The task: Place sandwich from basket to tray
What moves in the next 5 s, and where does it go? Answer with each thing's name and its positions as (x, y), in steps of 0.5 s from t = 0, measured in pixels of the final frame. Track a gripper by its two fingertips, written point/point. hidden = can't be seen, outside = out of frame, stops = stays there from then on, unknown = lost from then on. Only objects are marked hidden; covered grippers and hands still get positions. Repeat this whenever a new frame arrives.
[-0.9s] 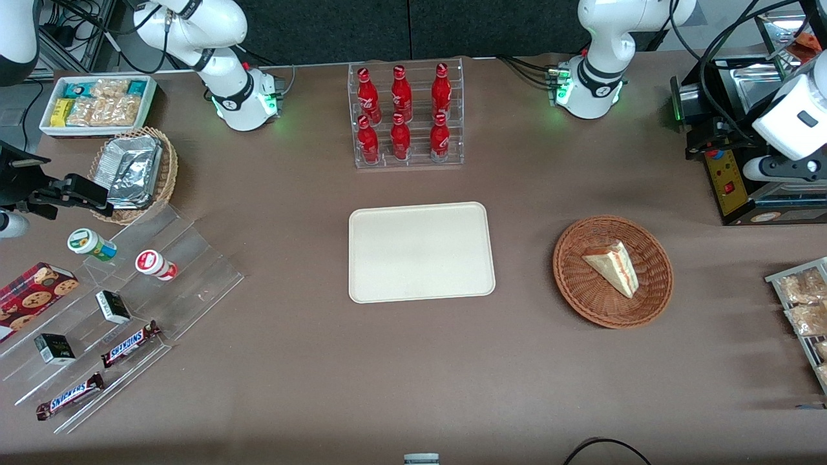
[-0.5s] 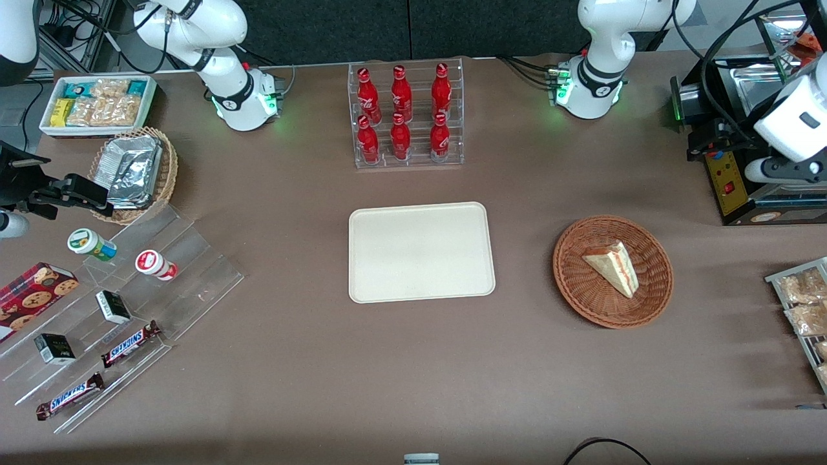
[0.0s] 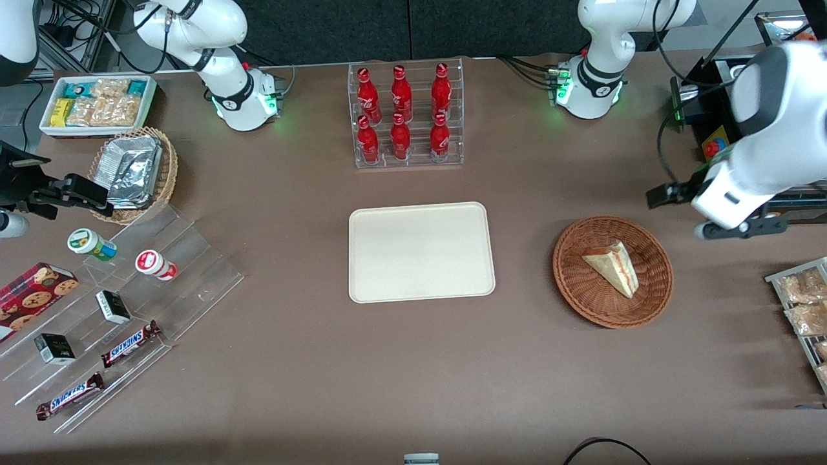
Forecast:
triangular sandwich: (614, 267) (614, 267) (614, 267) (614, 267) (614, 267) (614, 267) (614, 267) (619, 258) (575, 243) (519, 233) (462, 224)
gripper: (652, 204)/(697, 199) (617, 236)/(652, 219) (622, 248)/(650, 227) (611, 259)/(639, 239) (603, 264)/(630, 244) (600, 265)/(625, 246) (606, 261)/(616, 254) (617, 248)/(621, 245) (576, 227)/(581, 225) (507, 205)/(513, 203) (450, 196)/(455, 196)

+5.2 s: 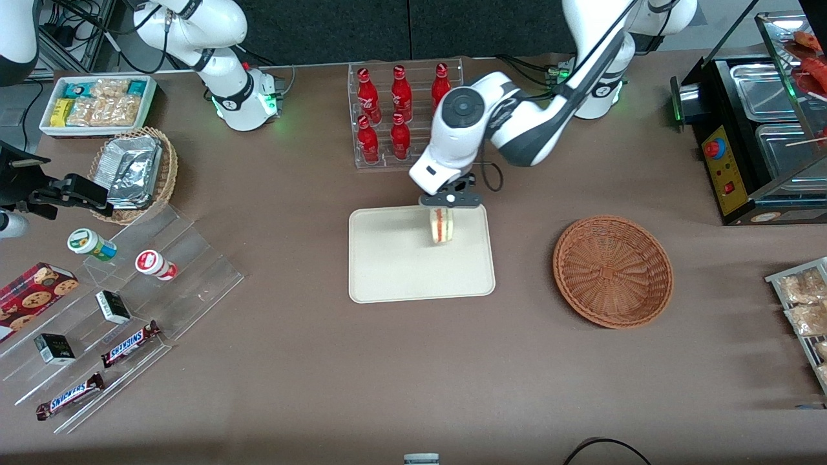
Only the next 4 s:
triangular sandwich: (442, 221) (434, 227) (426, 234) (418, 240) stops
gripper: (438, 196)/(444, 196) (425, 218)/(430, 218) (416, 222)/(422, 222) (414, 224)/(421, 224) (410, 228)/(441, 225) (436, 222)/(476, 212) (493, 205)/(537, 193) (570, 182)/(620, 175) (670, 152)/(726, 153)

